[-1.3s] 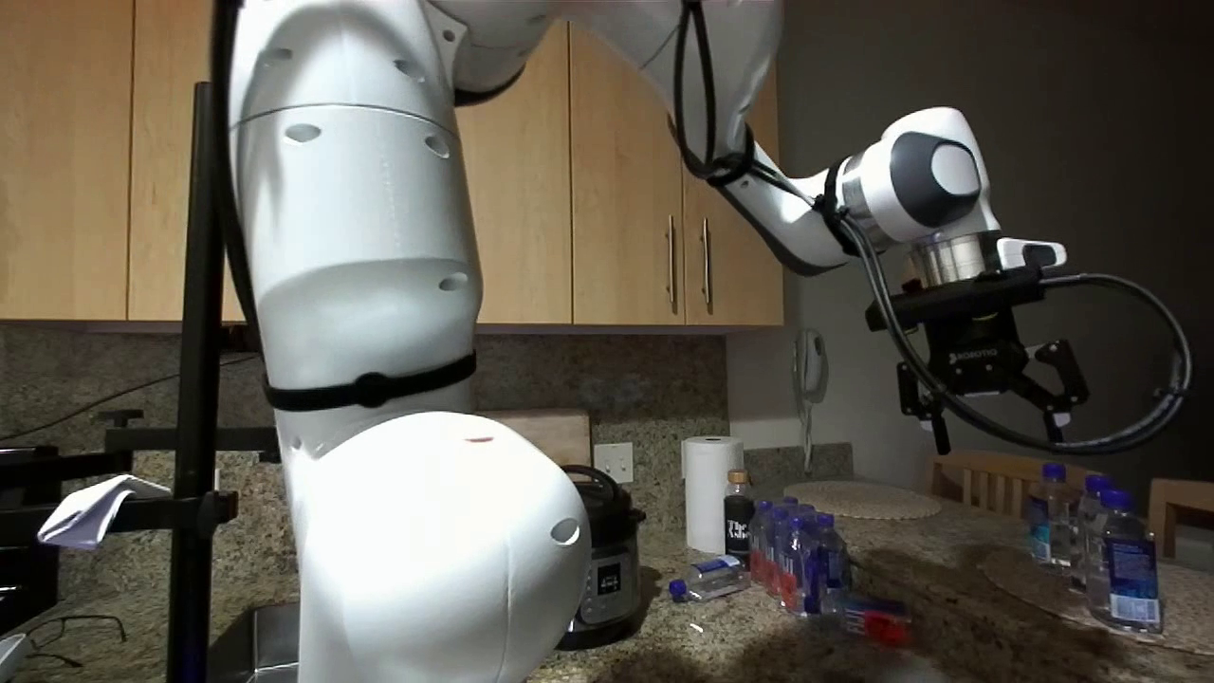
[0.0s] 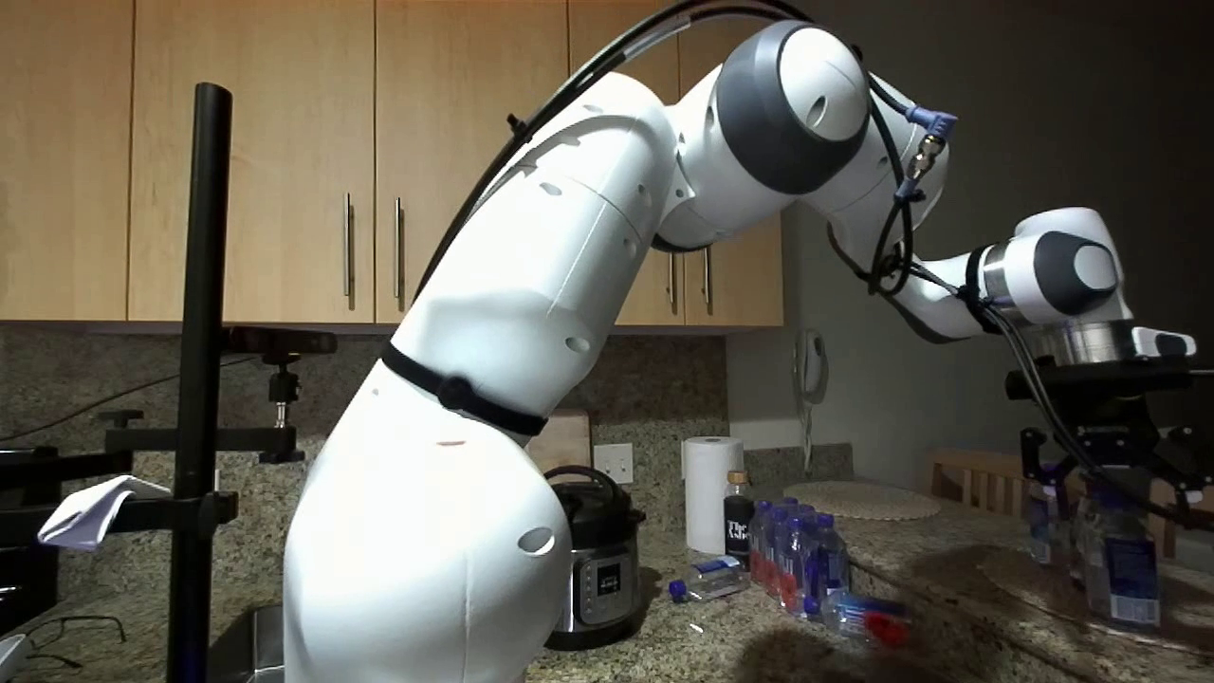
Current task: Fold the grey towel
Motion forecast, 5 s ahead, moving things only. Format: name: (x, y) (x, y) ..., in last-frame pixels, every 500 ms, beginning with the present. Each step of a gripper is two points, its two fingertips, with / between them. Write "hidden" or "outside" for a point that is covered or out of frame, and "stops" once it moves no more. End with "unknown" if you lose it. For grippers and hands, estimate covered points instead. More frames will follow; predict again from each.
gripper: (1186, 526)/(1074, 519) outside/(1124, 551) outside/(1149, 567) outside/(1154, 575) outside/(1162, 597) outside/(1155, 652) outside outside outside outside outside

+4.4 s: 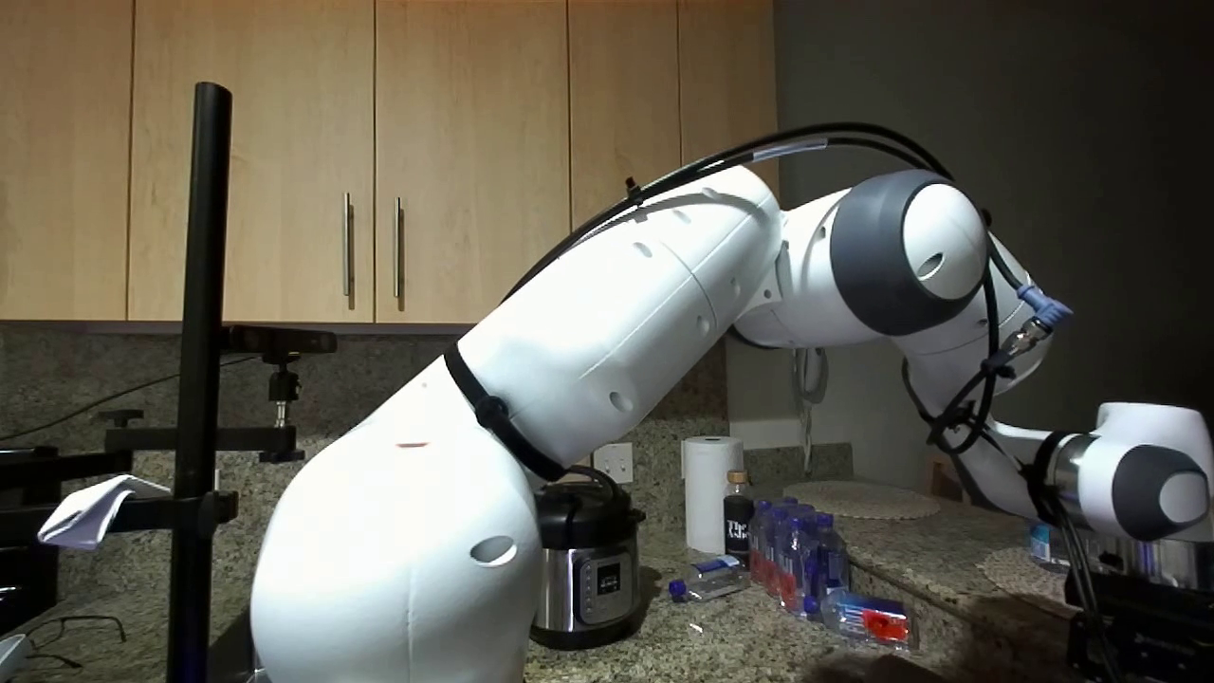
grey towel: (892, 672) (892, 672) (892, 672) (892, 672) (892, 672) (892, 672) (902, 672) (980, 675) (976, 658) (906, 645) (846, 642)
gripper: outside outside outside outside outside outside outside outside (980, 654)/(971, 648) (882, 628)/(874, 623) (817, 619)/(810, 614)

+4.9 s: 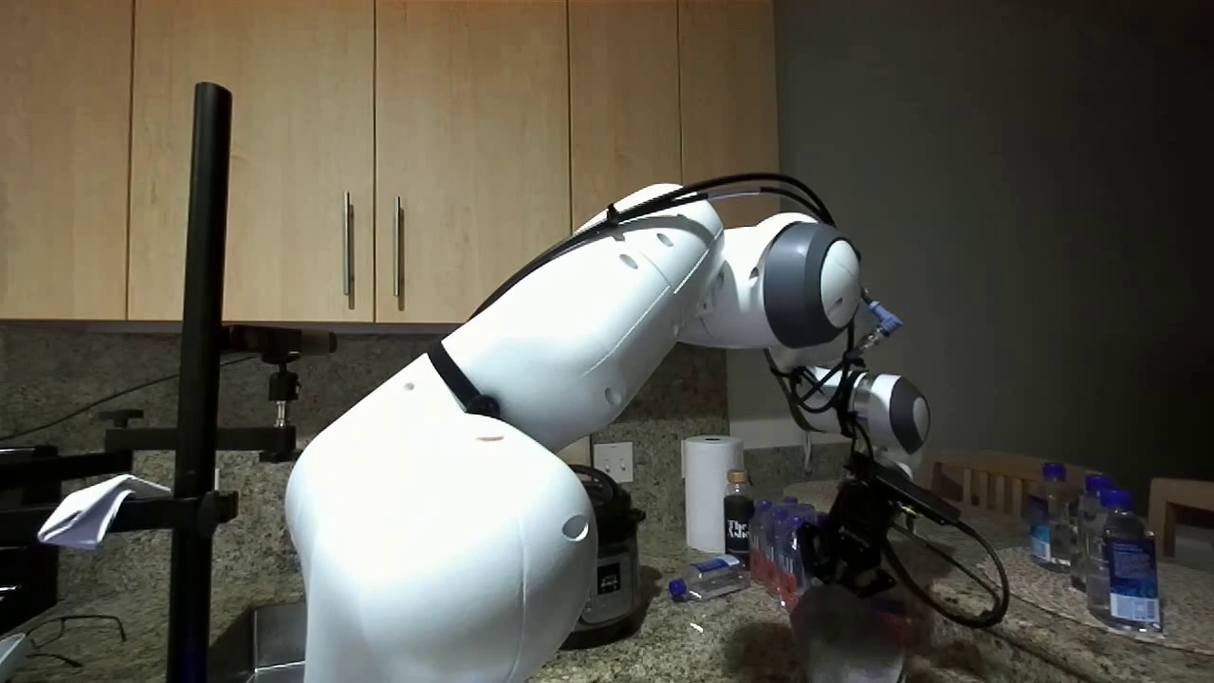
grey towel: (852, 641) (807, 645) (780, 638) (755, 630) (739, 623) stops
gripper: (825, 618)/(818, 614) (775, 624)/(769, 620) (736, 598)/(731, 594) (722, 565)/(719, 561) (733, 551)/(730, 548) (759, 544)/(756, 542) (760, 539)/(757, 538) (764, 545)/(761, 544) (763, 555)/(748, 552) (773, 549)/(750, 543) (791, 537)/(767, 528)

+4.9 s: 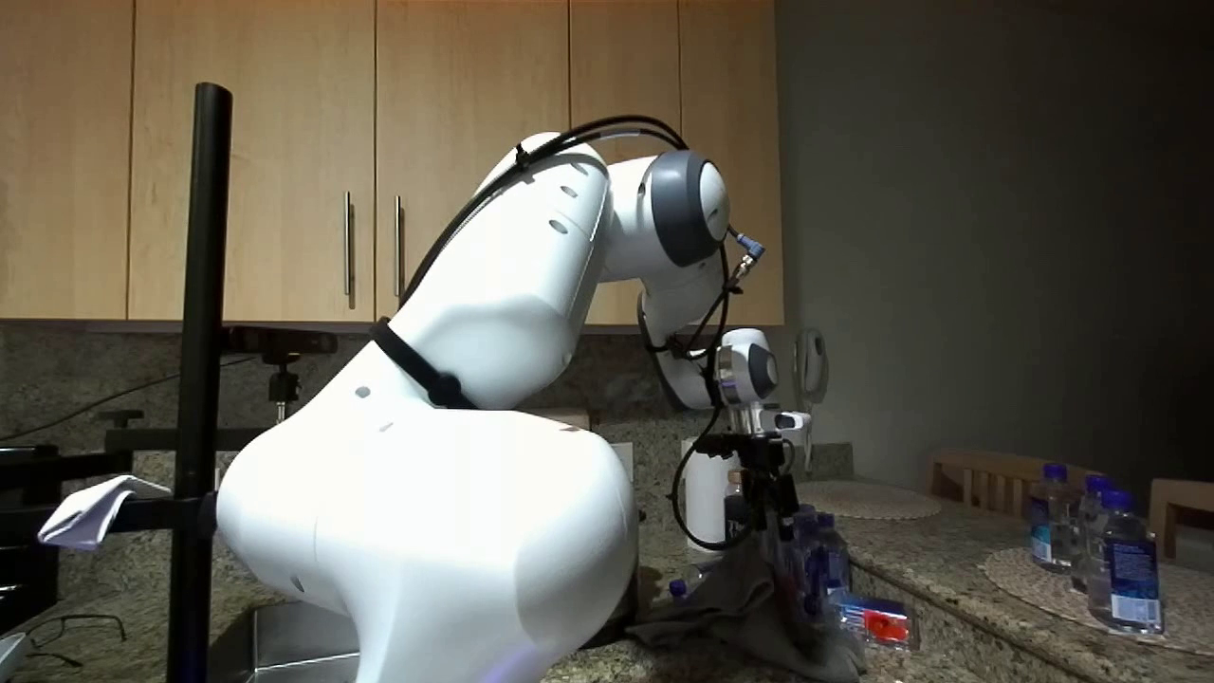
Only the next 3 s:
gripper: (787, 539)/(764, 529) (815, 529)/(787, 517) (828, 529)/(790, 513) (844, 517)/(795, 502) (886, 501)/(829, 489) (940, 489)/(872, 479) (960, 485)/(886, 475)

